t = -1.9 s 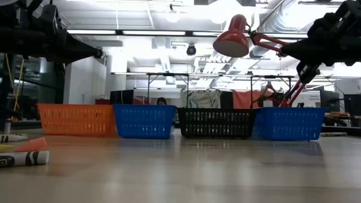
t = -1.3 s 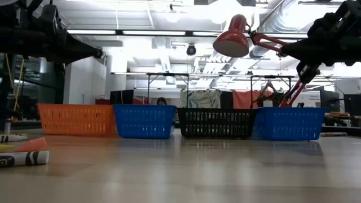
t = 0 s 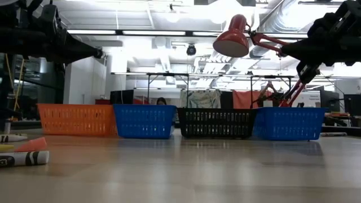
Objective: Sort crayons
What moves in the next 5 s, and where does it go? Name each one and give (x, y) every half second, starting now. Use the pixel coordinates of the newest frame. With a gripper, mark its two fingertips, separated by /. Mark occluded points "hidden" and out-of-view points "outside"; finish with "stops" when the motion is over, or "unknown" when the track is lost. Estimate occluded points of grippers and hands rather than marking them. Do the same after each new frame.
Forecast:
robot's right gripper: (283, 51)/(283, 51) (283, 51)/(283, 51) (283, 51)/(283, 51) (283, 51)/(283, 51) (280, 43)/(280, 43) (273, 13)/(272, 14) (316, 71)/(316, 71) (340, 107)/(329, 106) (347, 127)/(333, 126) (327, 135)/(314, 132) (329, 137)/(323, 136)

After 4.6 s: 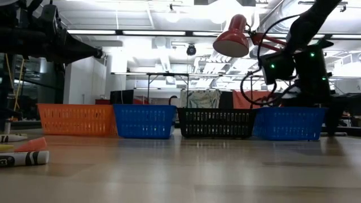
dark crayon with paper wrapper: (333, 134) (335, 134) (305, 104) (275, 68) (255, 35) (255, 38) (260, 50) (263, 60) hidden hidden hidden
robot's left gripper: (98, 52)/(98, 52) (98, 52)/(98, 52) (98, 52)/(98, 52) (98, 52)/(98, 52) (98, 45)/(98, 45) (101, 22)/(101, 22) (129, 13)/(129, 13) (134, 10)/(134, 10) stops
robot's right gripper: (333, 137)/(319, 134) (326, 137)/(325, 137) (305, 111)/(305, 111) (259, 48)/(259, 48) (249, 22)/(249, 22) (246, 14)/(246, 14) (247, 13)/(247, 13) (243, 53)/(243, 53) (180, 54)/(180, 54) (152, 72)/(153, 74) (151, 54)/(155, 63)

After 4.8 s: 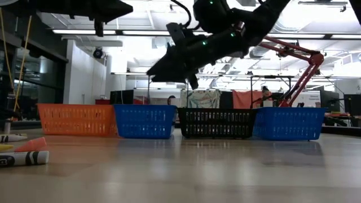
robot's left gripper: (133, 9)/(133, 9) (132, 22)/(132, 22) (117, 85)/(125, 83) (108, 116)/(118, 114) (106, 127)/(115, 125) (109, 128)/(110, 128) (113, 120)/(113, 120) (144, 66)/(144, 66) outside outside outside
robot's right gripper: (148, 71)/(152, 78) (195, 49)/(198, 54) (223, 61)/(227, 68) (222, 59)/(227, 66) (222, 59)/(227, 66) (222, 59)/(227, 66) (222, 59)/(226, 66) (207, 35)/(211, 44) outside outside outside

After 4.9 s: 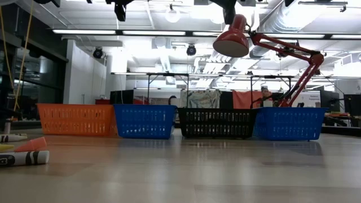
robot's left gripper: outside (161, 59)/(161, 59) (150, 109)/(150, 109) (148, 110)/(152, 106) (155, 27)/(157, 20) (141, 6)/outside (141, 4)/outside (149, 31)/(152, 25) (154, 18)/(155, 10) (146, 13)/(148, 5) (146, 12)/(148, 4)
robot's right gripper: outside outside outside/(220, 12) (221, 2)/(222, 15) outside/(221, 13) outside/(219, 7) outside/(219, 8) outside/(219, 8) outside/(222, 10) outside outside

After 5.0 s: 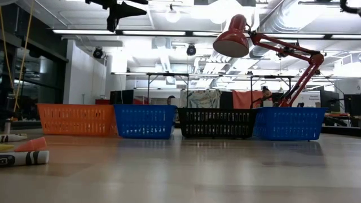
dark crayon: hidden hidden hidden hidden hidden hidden (196, 13) (191, 5) hidden hidden hidden
robot's left gripper: (146, 12)/(148, 4) (147, 11)/(148, 3) (147, 11)/(148, 3) (147, 11)/(148, 3) (147, 11)/(148, 3) (147, 10)/(148, 2) outside outside outside outside outside
robot's right gripper: outside outside outside outside outside (269, 47)/(269, 47) outside (189, 8)/(189, 8) (153, 72)/(154, 74) (152, 66)/(155, 74) (212, 37)/(214, 45)

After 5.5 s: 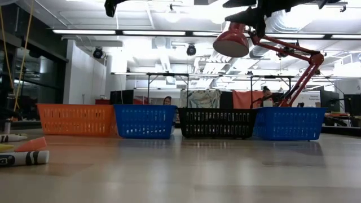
gray crayon: hidden hidden hidden hidden hidden hidden hidden (135, 98) (152, 31) hidden hidden
robot's left gripper: outside outside (150, 39)/(154, 33) (127, 109)/(133, 108) (120, 120)/(127, 120) (125, 128)/(131, 127) (125, 130)/(126, 130) (133, 104)/(133, 104) (156, 21)/(156, 21) (154, 5)/(154, 5) (154, 4)/(154, 3)
robot's right gripper: (223, 8)/(225, 19) (223, 8)/(225, 19) (223, 8)/(225, 20) (224, 12)/(226, 23) (225, 19)/(228, 30) (225, 20)/(228, 30) (225, 20)/(228, 31) (225, 21)/(228, 31) (225, 6)/(225, 19) (224, 3)/(224, 16) (224, 3)/(224, 16)

